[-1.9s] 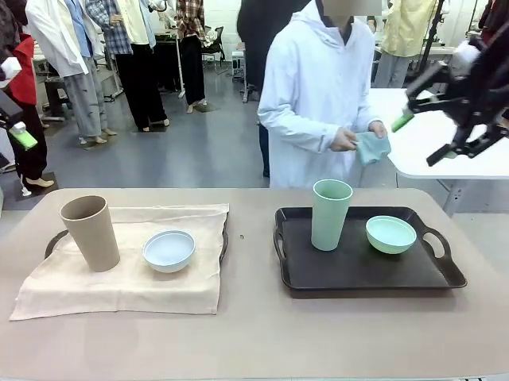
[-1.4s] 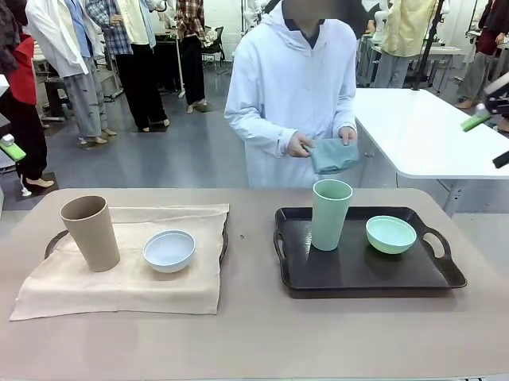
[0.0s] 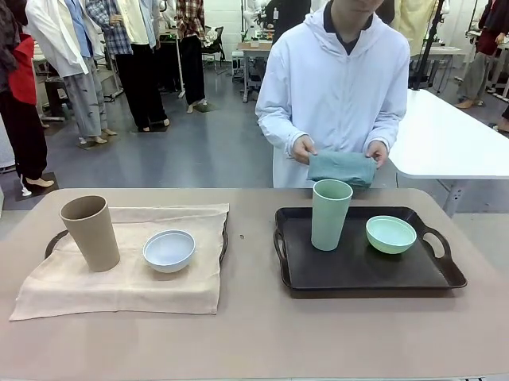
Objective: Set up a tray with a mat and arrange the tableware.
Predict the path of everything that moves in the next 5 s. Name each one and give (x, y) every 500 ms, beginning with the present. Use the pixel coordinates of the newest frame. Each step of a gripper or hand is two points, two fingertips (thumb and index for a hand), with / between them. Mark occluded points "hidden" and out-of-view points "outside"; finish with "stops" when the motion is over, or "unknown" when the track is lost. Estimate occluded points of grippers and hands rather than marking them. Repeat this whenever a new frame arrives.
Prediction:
teal cloth mat: (341, 169) (341, 169) (340, 169) (340, 168) (343, 165) (345, 162) (342, 160) (341, 159) (342, 160) (344, 160) (331, 154)
hand on the left: (316, 153)/(312, 161) (315, 153)/(311, 161) (314, 152)/(311, 160) (314, 150)/(312, 158) (320, 143)/(321, 153) (326, 137)/(329, 147) (331, 130)/(332, 142) (321, 129)/(321, 142) (300, 133)/(303, 145) (280, 137)/(284, 148) (291, 119)/(293, 128)
hand on the right: (367, 156)/(375, 164) (367, 156)/(375, 163) (367, 155)/(375, 162) (365, 153)/(373, 160) (355, 142)/(365, 149) (345, 132)/(357, 138) (339, 131)/(350, 137) (350, 131)/(360, 137) (370, 133)/(380, 139) (391, 134)/(400, 141) (379, 138)/(384, 146)
robot's left gripper: outside outside outside outside outside outside (4, 164)/outside (80, 146)/(74, 157) (152, 190)/(145, 172) (185, 199)/(177, 181) (182, 199)/(176, 179)
robot's right gripper: outside outside outside outside outside outside outside outside/(504, 148) (498, 214)/(467, 197) (484, 231)/(451, 216) (482, 230)/(450, 214)

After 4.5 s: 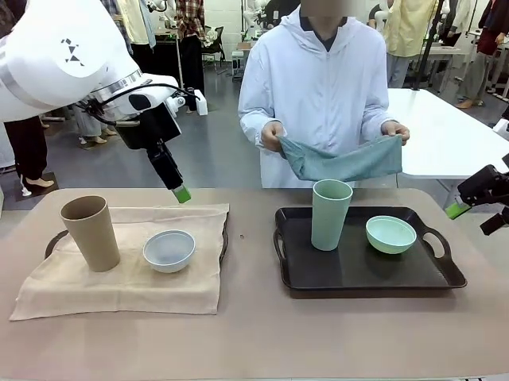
tall green cup: (329, 215) (329, 215) (329, 215) (329, 215) (329, 215) (329, 215) (329, 215) (329, 215) (329, 215) (337, 219) (341, 221)
teal cloth mat: (344, 160) (331, 154) (319, 148) (306, 141) (317, 147) (328, 153) stops
hand on the left: (280, 137)/(284, 148) (291, 119)/(293, 128) (301, 101)/(301, 108) (312, 83)/(310, 88) (323, 94)/(323, 100) (335, 105)/(336, 113) (331, 109)/(333, 116) (326, 114)/(329, 120) (322, 118)/(325, 123) (330, 114)/(331, 119) (328, 111)/(328, 117)
hand on the right: (391, 134)/(400, 141) (379, 138)/(384, 146) (368, 142)/(369, 152) (357, 146)/(353, 157) (352, 127)/(352, 136) (347, 107)/(350, 115) (349, 111)/(351, 120) (352, 115)/(352, 125) (355, 119)/(352, 129) (344, 126)/(348, 130) (342, 128)/(351, 131)
robot's left gripper: (185, 199)/(177, 181) (182, 199)/(176, 179) (232, 213)/(233, 190) (270, 212)/(267, 190) (276, 212)/(271, 191) (284, 212)/(279, 191) (298, 228)/(295, 204) (301, 236)/(299, 213) (314, 236)/(312, 213) (332, 238)/(331, 213) (337, 238)/(336, 213)
robot's right gripper: (484, 231)/(451, 216) (482, 230)/(450, 214) (450, 201)/(417, 192) (440, 205)/(406, 199) (442, 206)/(407, 200) (440, 215)/(406, 212) (440, 229)/(405, 225) (438, 236)/(405, 233) (428, 237)/(395, 234) (421, 237)/(390, 232) (416, 239)/(385, 234)

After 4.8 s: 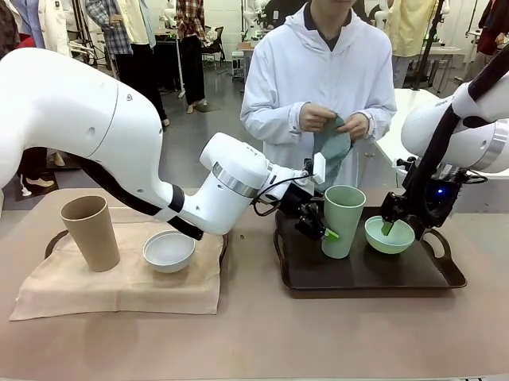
tall green cup: (341, 221) (342, 221) (343, 220) (343, 220) (342, 217) (347, 175) (353, 149) stops
small green bowl: (390, 235) (389, 234) (385, 234) (378, 234) (381, 237) (406, 207) (428, 171) (432, 162) stops
teal cloth mat: (331, 155) (333, 153) (330, 152) (331, 144) (328, 144) (332, 126) (338, 136) (349, 168) (357, 212) (364, 244) (368, 255)
hand on the left: (334, 112)/(335, 117) (319, 110)/(318, 117) (299, 107)/(297, 115) (276, 106)/(274, 113) (272, 105)/(269, 111) (264, 75)/(264, 85) (268, 95)/(267, 104) (274, 156)/(274, 166) (283, 216)/(284, 227) (286, 242)/(286, 252) (281, 218)/(275, 225)
hand on the right: (338, 129)/(346, 131) (347, 126)/(358, 130) (366, 123)/(376, 126) (386, 117)/(394, 119) (402, 113)/(406, 121) (417, 67)/(413, 77) (428, 84)/(425, 94) (449, 143)/(449, 152) (474, 207)/(475, 216) (473, 237)/(475, 245) (429, 216)/(438, 221)
robot's left gripper: (336, 238)/(335, 213) (340, 239)/(339, 214) (346, 231)/(345, 225) (346, 230)/(346, 227) (345, 234)/(343, 216) (351, 191)/(345, 173) (360, 165)/(351, 145) stops
robot's right gripper: (416, 238)/(386, 233) (415, 238)/(385, 234) (402, 239)/(395, 238) (403, 240)/(398, 239) (402, 239)/(401, 239) (429, 208)/(428, 208) (460, 164)/(458, 163) stops

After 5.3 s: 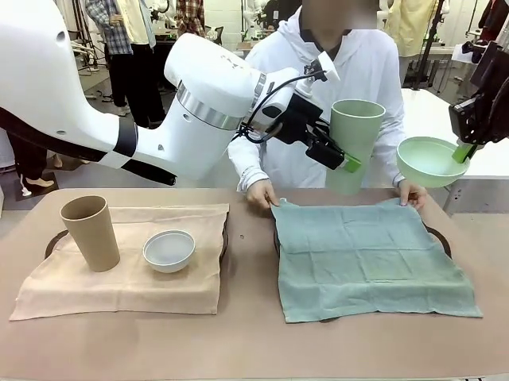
tall green cup: (352, 147) (352, 147) (351, 151) (343, 170) (335, 190) (332, 202) (330, 211) (332, 214) (334, 216) stops
small green bowl: (433, 162) (433, 162) (430, 166) (420, 188) (409, 210) (402, 219) (396, 224) (390, 232) (383, 240) stops
hand on the left: (278, 203)/(268, 208) (279, 193)/(272, 198) (281, 185)/(275, 190) outside outside outside outside outside outside outside outside
hand on the right: (403, 204)/(416, 207) (382, 193)/(389, 197) (364, 185)/(366, 190) (361, 185)/(363, 192) (358, 186)/(361, 193) (354, 186)/(356, 194) (351, 187)/(352, 194) outside (338, 187)/(341, 195) stops
robot's left gripper: (357, 165)/(348, 144) (357, 165)/(348, 144) (357, 165)/(348, 144) (351, 177)/(343, 156) (336, 210)/(333, 186) (333, 229)/(331, 205) (333, 230)/(331, 207) (333, 237)/(332, 213) stops
robot's right gripper: (461, 161)/(459, 161) (461, 161)/(459, 161) (461, 161)/(459, 161) (454, 174)/(453, 174) (433, 210)/(432, 210) (420, 222)/(418, 222) (420, 223)/(418, 223) (411, 230)/(410, 230) (404, 239)/(403, 239) (403, 240)/(402, 240) (412, 238)/(395, 237)

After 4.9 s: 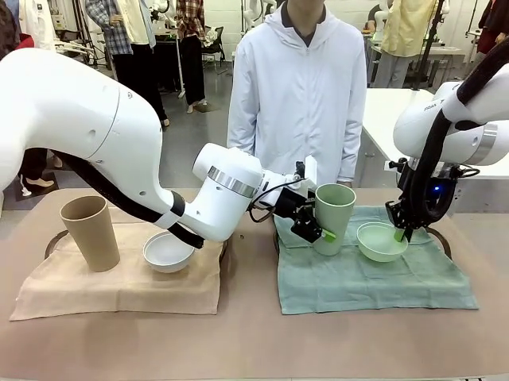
robot's left gripper: (334, 238)/(332, 212) (322, 235)/(319, 211) (289, 229)/(280, 207) (247, 196)/(226, 175) (256, 183)/(228, 161) (254, 186)/(228, 164) (255, 186)/(228, 164) (254, 185)/(227, 164) (223, 146)/(191, 141) (122, 120)/(96, 133) (75, 138)/(57, 160)
robot's right gripper: (417, 237)/(391, 236) (431, 223)/(403, 222) (451, 208)/(417, 208) (465, 193)/(427, 194) (474, 189)/(433, 190) (474, 189)/(433, 190) (474, 189)/(433, 191) (475, 189)/(434, 191) (503, 201)/(461, 196) (506, 207)/(469, 193) outside/(484, 185)

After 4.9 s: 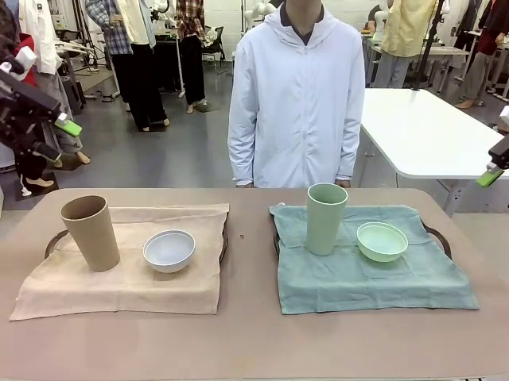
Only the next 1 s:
robot's left gripper: (80, 134)/(61, 155) (42, 156)/(31, 184) (16, 163)/(8, 193)
robot's right gripper: outside/(480, 187) outside outside

